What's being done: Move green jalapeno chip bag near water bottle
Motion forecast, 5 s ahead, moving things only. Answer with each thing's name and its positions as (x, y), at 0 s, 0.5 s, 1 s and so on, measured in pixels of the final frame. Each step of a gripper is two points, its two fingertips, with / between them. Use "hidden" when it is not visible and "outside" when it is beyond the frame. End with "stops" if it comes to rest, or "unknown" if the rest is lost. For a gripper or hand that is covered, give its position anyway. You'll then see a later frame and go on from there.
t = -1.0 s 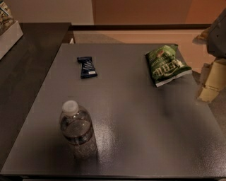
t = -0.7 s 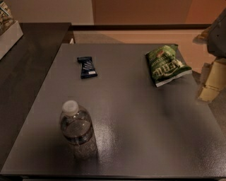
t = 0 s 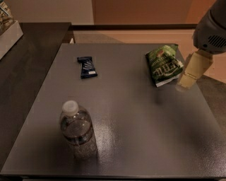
green jalapeno chip bag: (166, 65) (166, 65) (166, 65) (166, 65) (166, 65) (166, 65) (166, 65) (163, 64) (159, 63) (150, 67) (143, 75)
robot gripper: (181, 90)/(180, 80) (172, 82)/(172, 73) (163, 74)/(164, 67) (156, 69)/(157, 63) (152, 71)/(154, 64) (155, 72)/(157, 66) (158, 70)/(159, 65) (158, 68)/(159, 65) (156, 68)/(156, 65) (151, 74)/(151, 70) (147, 82)/(147, 78)

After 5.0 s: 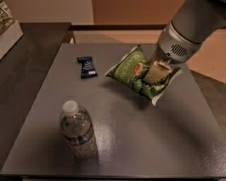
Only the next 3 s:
green jalapeno chip bag: (143, 75) (142, 82) (140, 85) (134, 95) (130, 103) (126, 110) (123, 116)
robot gripper: (147, 82)/(147, 78) (147, 89)/(146, 85) (145, 92)/(144, 87) (141, 102)/(140, 97) (137, 111)/(136, 104) (133, 120)/(132, 110) (130, 129)/(128, 116)

